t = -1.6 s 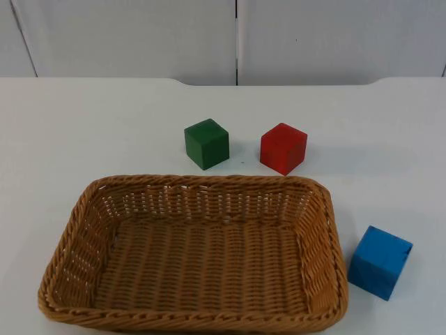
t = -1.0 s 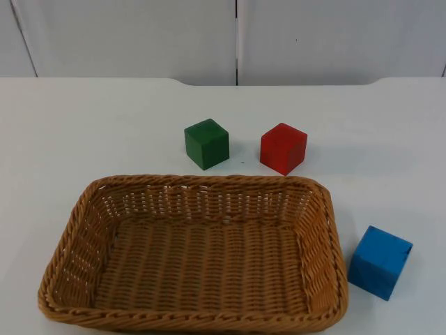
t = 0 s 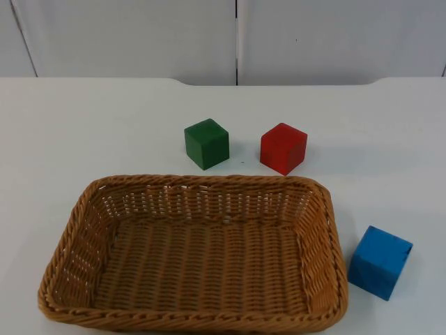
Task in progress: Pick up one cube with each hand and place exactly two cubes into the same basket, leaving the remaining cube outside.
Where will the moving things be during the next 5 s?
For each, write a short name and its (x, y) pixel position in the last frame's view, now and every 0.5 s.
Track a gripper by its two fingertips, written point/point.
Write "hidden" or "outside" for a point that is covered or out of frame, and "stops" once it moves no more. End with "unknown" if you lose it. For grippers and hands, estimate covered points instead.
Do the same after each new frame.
robot's left gripper: outside outside outside outside outside/(12, 98) outside/(42, 38) (2, 26)/(73, 19) (52, 26)/(113, 16) (82, 68)/(135, 63) (143, 90)/(190, 99) (168, 104)/(210, 117)
robot's right gripper: outside outside outside outside outside outside outside outside (387, 70)/(439, 51) (334, 125)/(372, 95) (317, 141)/(351, 108)

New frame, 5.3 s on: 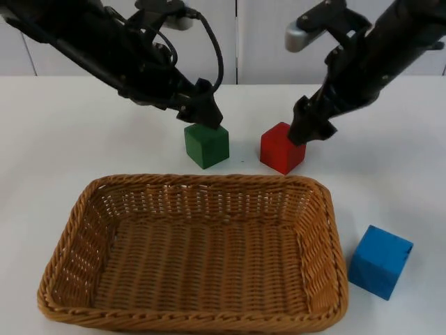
green cube: (207, 144) (207, 144) (207, 144) (207, 144) (207, 144) (206, 143) (200, 134) (198, 101) (196, 68) (189, 42) (165, 41)
red cube: (284, 149) (284, 149) (284, 149) (284, 149) (284, 149) (283, 148) (284, 135) (293, 90) (301, 44) (307, 7) (301, 2)
robot's left gripper: (174, 106)/(213, 121) (181, 124)/(216, 141) (188, 130)/(220, 150) (187, 133)/(219, 154) (187, 132)/(220, 153) (188, 132)/(220, 153) (199, 131)/(216, 142) (200, 57)/(220, 67) (201, 44)/(221, 52) (188, 43)/(209, 50) (160, 47)/(183, 57)
robot's right gripper: (298, 136)/(330, 106) (282, 148)/(312, 120) (271, 162)/(300, 135) (269, 167)/(298, 140) (261, 160)/(292, 136) (263, 163)/(289, 142) (267, 137)/(284, 125) (274, 33)/(293, 21) (281, 5)/outside (296, 4)/outside (286, 1)/outside

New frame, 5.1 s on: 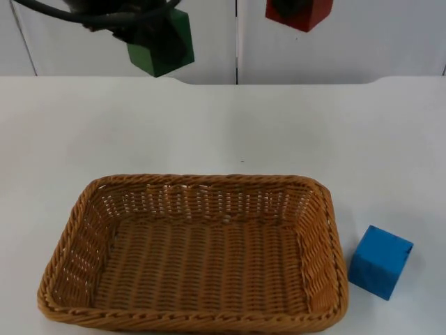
green cube: (160, 41) (130, 76) (102, 143) (107, 145) (129, 165) (128, 205) (131, 232) (136, 252) (136, 263) stops
red cube: (300, 1) (279, 27) (294, 124) (256, 130) (259, 177) (263, 210) (255, 218) (255, 232) (253, 241) stops
robot's left gripper: (155, 42)/(178, 53) (126, 73)/(151, 86) (96, 138)/(124, 152) (99, 145)/(129, 156) (131, 155)/(160, 169) (124, 202)/(153, 216) (126, 234)/(154, 248) (135, 254)/(161, 269) (133, 258)/(166, 275) (133, 250)/(171, 269) (123, 118)/(169, 136)
robot's right gripper: (279, 9)/outside (260, 36)/(282, 21) (276, 133)/(297, 114) (237, 141)/(259, 119) (239, 187)/(262, 165) (237, 216)/(259, 192) (235, 246)/(257, 222) (235, 254)/(257, 231) (235, 255)/(257, 230) (227, 230)/(256, 200) (226, 79)/(265, 51)

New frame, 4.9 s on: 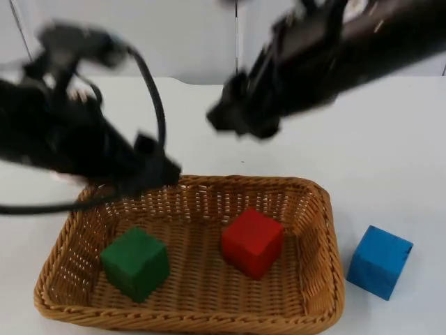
robot's left gripper: (130, 159)/(173, 176) outside outside outside outside outside outside outside outside outside outside
robot's right gripper: (221, 118)/(257, 90) outside (286, 9)/outside outside outside outside outside outside outside outside outside

